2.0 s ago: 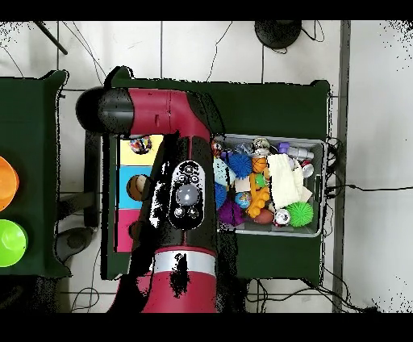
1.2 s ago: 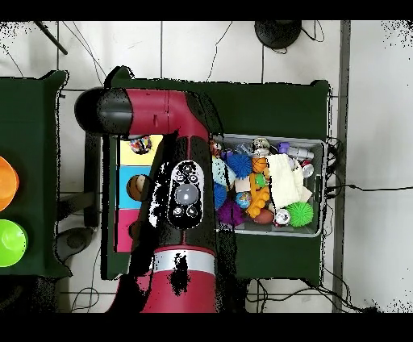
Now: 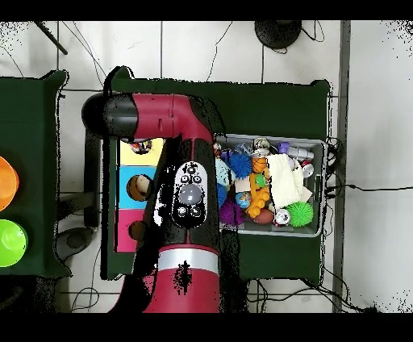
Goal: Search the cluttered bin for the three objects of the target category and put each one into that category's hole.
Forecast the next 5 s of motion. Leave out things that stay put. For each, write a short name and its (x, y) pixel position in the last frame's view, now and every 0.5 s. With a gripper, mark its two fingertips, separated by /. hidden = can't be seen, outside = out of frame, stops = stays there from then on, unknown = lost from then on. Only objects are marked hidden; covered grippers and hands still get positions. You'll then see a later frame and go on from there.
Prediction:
gripper: (152, 110)/(152, 110) (157, 111)/(157, 111) (159, 115)/(159, 115) (161, 129)/(161, 129) (160, 135)/(160, 135) (146, 140)/(146, 140) (140, 144)/(140, 144) (141, 143)/(141, 143) (141, 142)/(141, 142) stops

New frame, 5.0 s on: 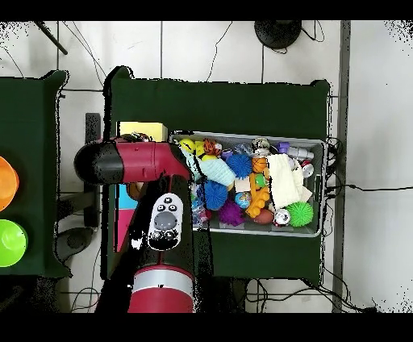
gripper: (142, 139)/(142, 139) (145, 137)/(145, 137) (145, 136)/(145, 136) (147, 137)/(147, 137) (148, 141)/(148, 141) (145, 148)/(145, 148) (143, 146)/(143, 146) (140, 144)/(140, 144) (138, 139)/(138, 139) stops

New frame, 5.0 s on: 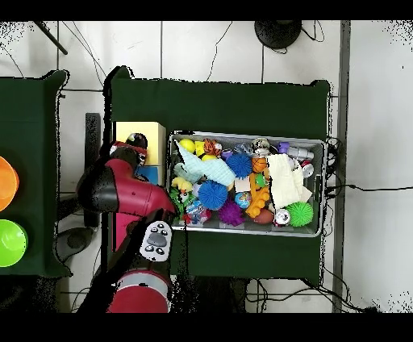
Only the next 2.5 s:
gripper: (138, 137)/(138, 137) (138, 139)/(138, 139) (135, 147)/(135, 147) (121, 163)/(121, 163) (115, 176)/(115, 176) (143, 148)/(143, 148)

